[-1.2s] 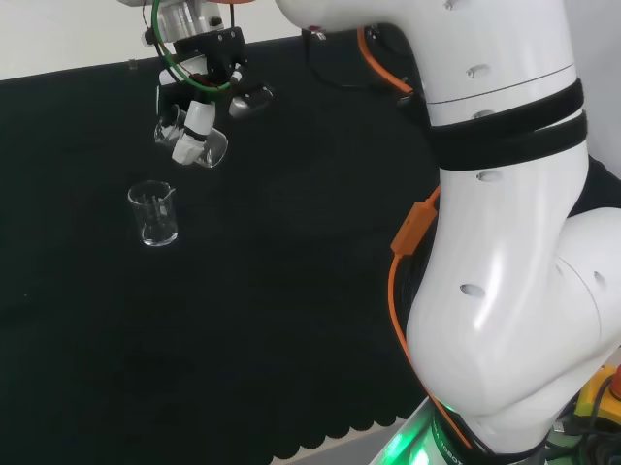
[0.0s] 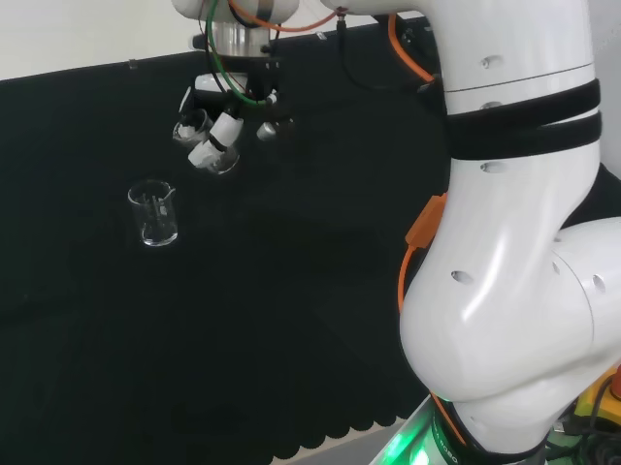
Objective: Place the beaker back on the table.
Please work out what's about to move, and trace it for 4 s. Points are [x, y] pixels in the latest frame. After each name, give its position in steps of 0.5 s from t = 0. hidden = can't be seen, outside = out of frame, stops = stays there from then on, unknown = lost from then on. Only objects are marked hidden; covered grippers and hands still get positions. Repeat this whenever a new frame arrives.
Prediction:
clear glass beaker: [207, 143] [210, 154] [210, 164] [210, 170] stops
robot's hand: [191, 147] [199, 157] [195, 163] [196, 171] [196, 174] [198, 179] [200, 180] [195, 166] [193, 158]

